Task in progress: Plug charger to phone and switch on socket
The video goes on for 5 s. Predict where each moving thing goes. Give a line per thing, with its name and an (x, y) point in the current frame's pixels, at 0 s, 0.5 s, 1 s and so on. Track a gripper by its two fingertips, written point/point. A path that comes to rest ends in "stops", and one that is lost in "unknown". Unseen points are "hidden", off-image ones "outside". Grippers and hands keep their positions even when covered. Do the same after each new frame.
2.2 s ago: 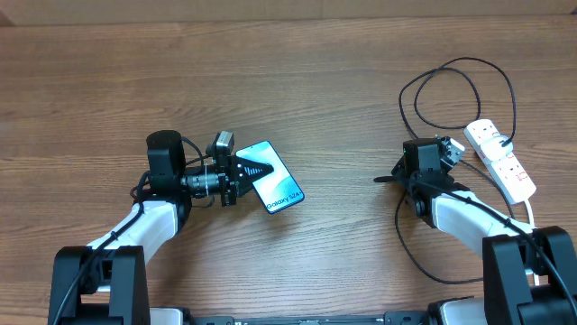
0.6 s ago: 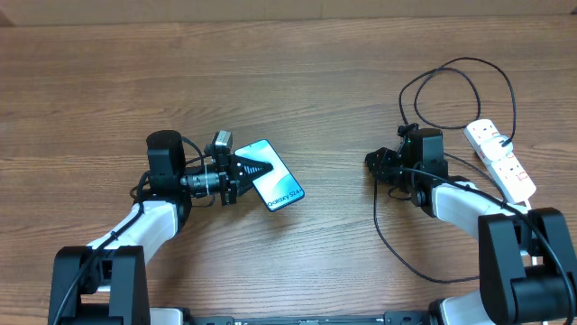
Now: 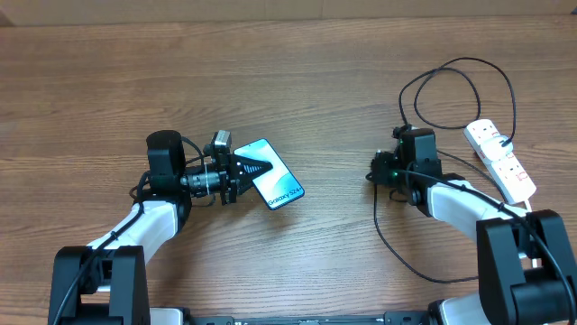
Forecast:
Galaxy S24+ phone: (270, 174) (270, 174) (270, 174) (270, 174) (270, 174) (264, 163) (248, 129) (254, 132) (260, 134) stops
black charger cable plug: (378, 159) (378, 159) (378, 159) (378, 159) (378, 159) (343, 173) (318, 190) (302, 189) (289, 188) stops
robot's left gripper: (268, 169)/(268, 169) (268, 169)/(268, 169) (268, 169)/(268, 169) (268, 169)/(268, 169) (268, 169)/(268, 169) (264, 158)/(264, 157) (250, 125)/(250, 125) (260, 130)/(260, 130) (264, 132)/(264, 131) stops
robot's right gripper: (376, 165)/(383, 167) (374, 164)/(383, 166) (378, 164)/(389, 166) (370, 165)/(381, 165) (376, 165)/(376, 165) (344, 175)/(344, 175) (319, 196)/(319, 196) (296, 198)/(296, 198) (292, 192)/(292, 192) stops

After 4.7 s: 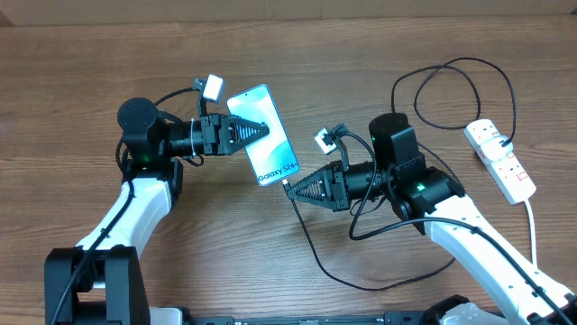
black charger cable plug: (288, 188) (288, 189) (286, 187) (285, 186) (285, 185) (285, 185) (286, 187) (291, 190) (322, 191) (349, 187) (356, 184)
robot's left gripper: (266, 132)/(266, 132) (266, 131)/(266, 131) (266, 131)/(266, 131) (266, 130)/(266, 130) (266, 130)/(266, 130) (269, 131)/(269, 131) (270, 132)/(270, 132) (279, 136)/(279, 136) (279, 142)/(279, 142) (257, 134)/(257, 134) (257, 134)/(257, 134)
robot's right gripper: (291, 193)/(291, 193) (290, 193)/(290, 193) (289, 192)/(289, 192) (288, 191)/(288, 191) (287, 188)/(287, 188) (287, 187)/(287, 187) (288, 189)/(288, 189) (293, 190)/(293, 190) (312, 195)/(312, 195) (359, 177)/(359, 177) (352, 184)/(368, 183)

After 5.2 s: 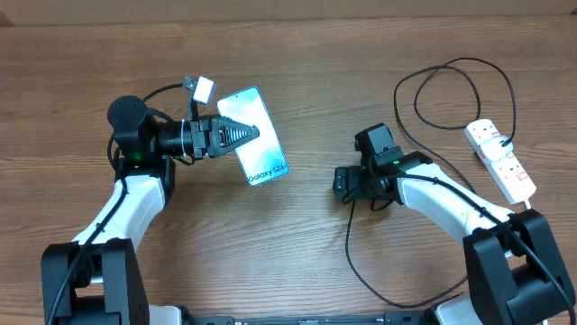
Galaxy S24+ phone: (252, 136) (252, 136) (252, 136) (252, 136) (253, 133) (253, 136) (262, 140) (272, 145) stops
black charger cable plug: (355, 184) (355, 185) (353, 184) (349, 186) (329, 187) (298, 207) (290, 206) stops
robot's left gripper: (257, 134)/(257, 134) (257, 134)/(257, 134) (257, 134)/(257, 134) (257, 134)/(257, 134) (257, 130)/(257, 130) (257, 132)/(257, 132) (276, 143)/(276, 143) stops
robot's right gripper: (337, 187)/(375, 187) (337, 186)/(362, 189) (348, 188)/(357, 189) (351, 188)/(351, 188) (329, 188)/(329, 188) (295, 218)/(295, 218) (293, 211)/(293, 211) stops

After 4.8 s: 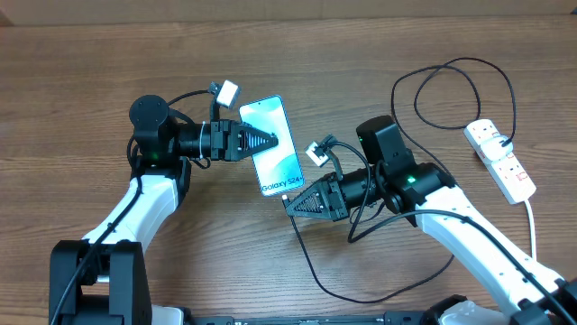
Galaxy S24+ phone: (272, 145) (272, 145) (272, 145) (272, 145) (271, 145) (270, 140) (269, 137) (269, 135) (271, 135) (273, 137) (269, 133)
black charger cable plug: (287, 204) (288, 202) (288, 200) (287, 199) (287, 198) (286, 193) (284, 190) (284, 188) (285, 188) (286, 190) (287, 183)
robot's right gripper: (289, 211)/(289, 211) (291, 208)/(291, 208) (291, 207)/(291, 207) (291, 206)/(291, 206) (289, 203)/(289, 203) (288, 197)/(288, 197) (285, 191)/(285, 191) (285, 189)/(285, 189) (286, 187)/(286, 187) (286, 191)/(287, 189) (283, 178)/(289, 171)

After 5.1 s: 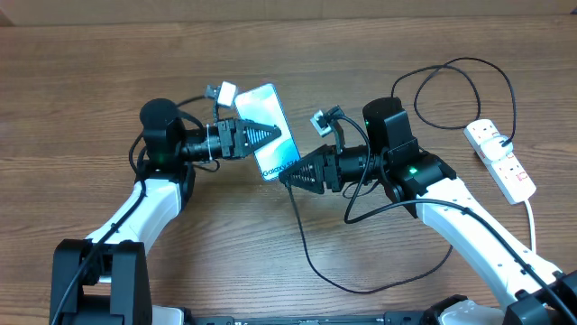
Galaxy S24+ phone: (268, 132) (279, 156) (272, 199) (270, 200) (278, 208) (278, 208) (278, 207) (278, 207) (280, 207) (280, 208) (276, 199)
black charger cable plug: (287, 181) (302, 195) (276, 243) (266, 243) (273, 250) (273, 250) (274, 249) (274, 249) (275, 250) (276, 250) (275, 240)
robot's left gripper: (276, 133)/(276, 133) (291, 152)/(291, 152) (273, 199)/(273, 199) (272, 200)/(272, 200) (279, 208)/(280, 208) (280, 208)/(280, 208) (280, 207)/(280, 207) (280, 207)/(280, 207) (283, 209)/(283, 209) (283, 210)/(284, 210) (284, 205)/(284, 205)
robot's right gripper: (283, 176)/(291, 167) (315, 150)/(335, 148) (335, 151)/(365, 156) stops

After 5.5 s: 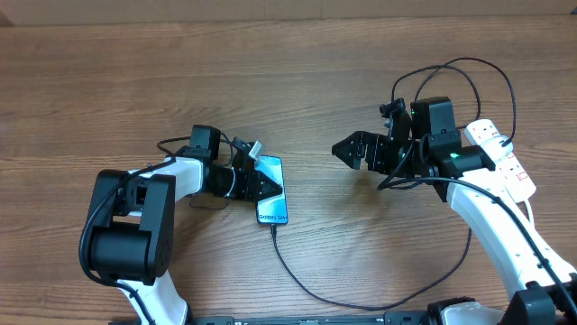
robot's left gripper: (268, 189)/(275, 189) (265, 187)/(280, 186) (251, 180)/(274, 178) (229, 167)/(262, 166) (203, 166)/(241, 163) (177, 145)/(224, 143) (169, 150)/(218, 147) (117, 197)/(178, 189) (105, 204)/(166, 189) (101, 222)/(163, 206) (98, 228)/(160, 210)
robot's right gripper: (336, 151)/(366, 156) (336, 151)/(366, 156) (336, 151)/(366, 156) (336, 151)/(366, 156) (336, 151)/(366, 156) (363, 136)/(402, 143) (353, 133)/(390, 139) (394, 138)/(396, 138) (512, 143)/(512, 143) (540, 157)/(540, 157) (524, 153)/(524, 153)

